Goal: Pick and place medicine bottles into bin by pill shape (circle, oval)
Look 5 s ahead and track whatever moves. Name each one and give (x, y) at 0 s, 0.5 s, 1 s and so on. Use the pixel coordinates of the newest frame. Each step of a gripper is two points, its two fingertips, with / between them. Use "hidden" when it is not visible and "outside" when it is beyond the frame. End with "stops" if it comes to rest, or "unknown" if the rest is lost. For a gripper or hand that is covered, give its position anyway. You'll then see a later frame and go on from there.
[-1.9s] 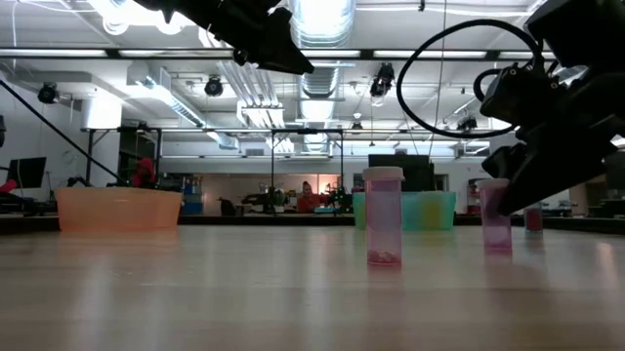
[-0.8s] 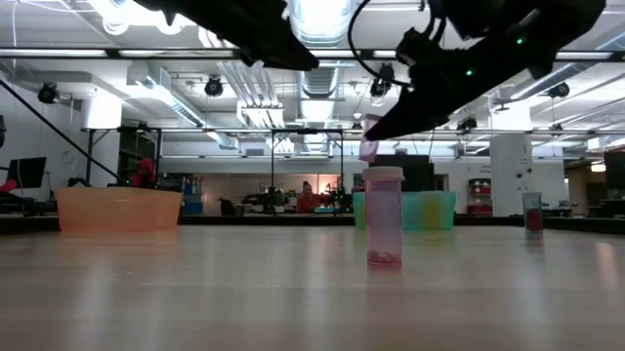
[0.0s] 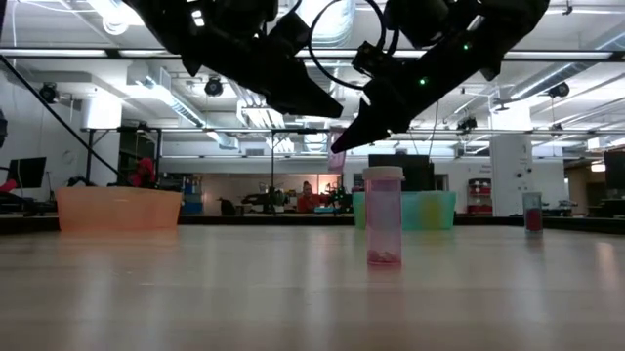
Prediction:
pink pill bottle: (337, 151) (349, 165) (353, 181) (358, 198) (361, 212) stops
robot's left gripper: (339, 115)/(340, 111) (338, 116)/(338, 112) (340, 107)/(342, 102) (338, 113)/(340, 106) (324, 116)/(325, 109) (314, 99)/(314, 90) (310, 108)/(311, 100) (317, 99)/(318, 90) (346, 95)/(350, 84) (373, 150)/(380, 144) (366, 159)/(376, 158)
robot's right gripper: (335, 150)/(337, 149) (347, 164)/(348, 163) (354, 169)/(354, 168) (359, 177)/(359, 179) (358, 213)/(359, 214) (360, 212)/(361, 213) (359, 191)/(360, 194) (382, 139)/(378, 144) (416, 69)/(407, 75) (433, 55)/(423, 61) (433, 56)/(423, 62)

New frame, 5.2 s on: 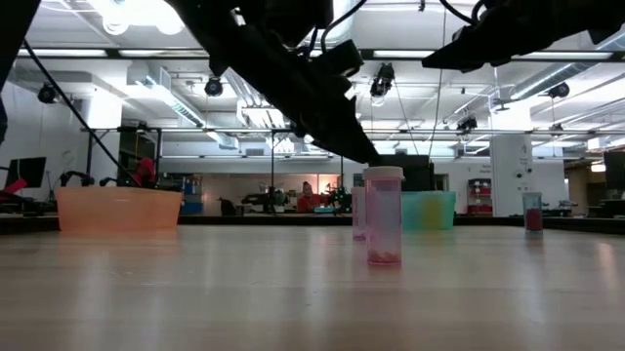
pink pill bottle: (362, 214) (362, 214) (362, 214) (344, 195) (313, 165) (253, 137) (186, 132) (162, 132) (134, 154) (115, 174) (114, 185)
robot's left gripper: (364, 160)/(375, 161) (369, 188)/(382, 193) (364, 195)/(373, 200) (366, 196)/(370, 198) (341, 164)/(345, 165) (252, 126)/(259, 129) (185, 122)/(193, 126) (167, 117)/(175, 121) (132, 138)/(142, 142) (109, 159)/(120, 162) (114, 172)/(125, 175)
robot's right gripper: (432, 59)/(423, 64) (432, 61)/(423, 66) (432, 61)/(423, 66) (431, 66)/(423, 70) (432, 69)/(424, 73) (432, 70)/(424, 73) (432, 70)/(424, 73) (412, 26)/(412, 32) (419, 64)/(417, 67) stops

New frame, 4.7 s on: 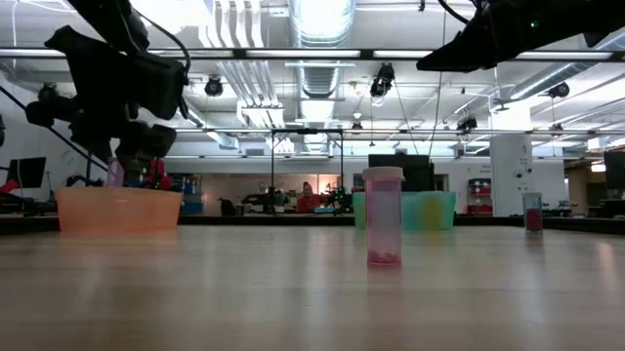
pink pill bottle: (115, 176) (113, 190) (112, 192) (110, 194) (110, 195) (110, 194) (107, 206) stops
robot's left gripper: (112, 162)/(123, 165) (110, 175)/(121, 177) (105, 179)/(116, 182) (104, 181)/(115, 184) (107, 182)/(118, 185) (110, 180)/(121, 182) (103, 185)/(114, 188) (101, 185)/(116, 188) stops

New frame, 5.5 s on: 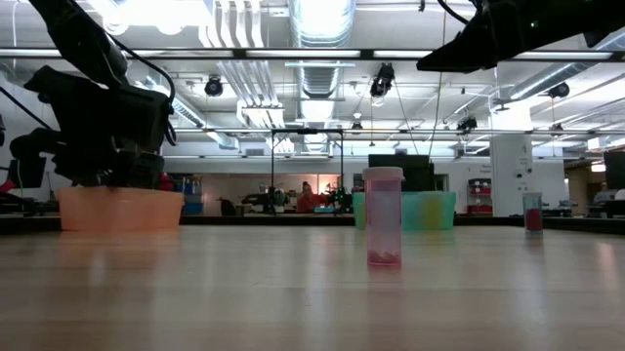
pink pill bottle: (108, 209) (103, 208) (106, 216) (109, 220) stops
orange plastic bin: (121, 209) (106, 204) (108, 210) stops
robot's left gripper: (98, 189)/(114, 192) (92, 189)/(121, 196) (98, 179)/(127, 184) (121, 157)/(148, 160) (155, 141)/(178, 143) (221, 109)/(239, 106) (285, 56)/(290, 50) (286, 57)/(294, 57) (281, 61)/(290, 62) stops
robot's right gripper: (419, 64)/(417, 67) (419, 64)/(417, 67) (419, 64)/(417, 67) (419, 64)/(417, 67) (421, 70)/(419, 75) (439, 100)/(438, 110) (483, 79)/(489, 105) (515, 149)/(531, 156) (507, 163)/(518, 164) (529, 184)/(543, 185) (525, 186)/(540, 189)

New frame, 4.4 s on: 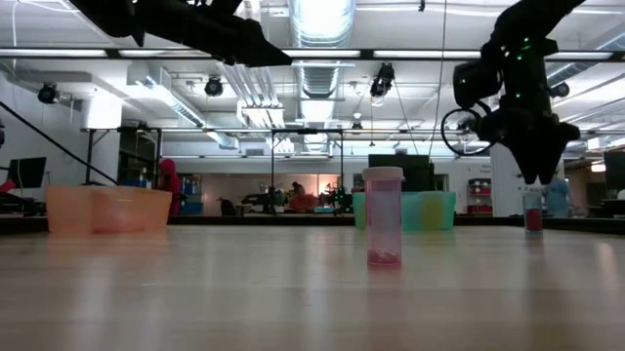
clear bottle with red pills: (532, 213) (532, 213) (532, 213) (530, 213) (525, 207) (487, 178) (432, 147) (405, 161) (394, 175) hidden hidden
robot's right gripper: (531, 182)/(544, 183) (527, 186)/(542, 189) (523, 190)/(539, 193) (523, 206)/(537, 208) (522, 206)/(530, 207) (479, 164)/(485, 167) (429, 141)/(434, 143) (389, 151)/(393, 153) (390, 172)/(393, 173) (389, 191)/(392, 191) (386, 196)/(389, 196)

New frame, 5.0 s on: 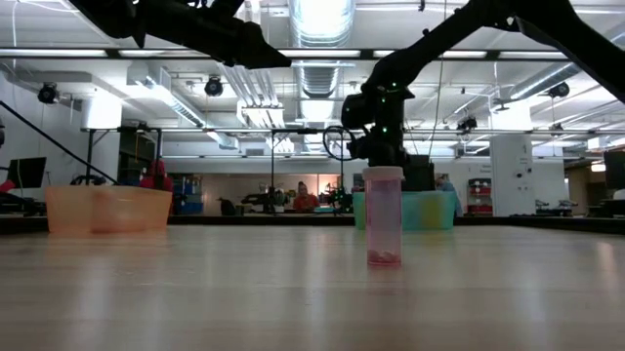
robot's left gripper: (280, 63)/(289, 65) (280, 63)/(289, 65) (280, 63)/(289, 65) (280, 63)/(289, 65) (280, 63)/(289, 65) (280, 62)/(289, 65) (282, 59)/(292, 57) (319, 42)/(322, 26) (356, 74)/(354, 57) (364, 89)/(369, 62) (343, 99)/(351, 68)
robot's right gripper: (386, 196)/(389, 196) (385, 201)/(388, 201) (385, 202)/(389, 202) (386, 201)/(391, 201) (385, 168)/(391, 169) (396, 130)/(400, 133) (438, 94)/(434, 102) (447, 53)/(439, 58) outside/(457, 2) outside outside

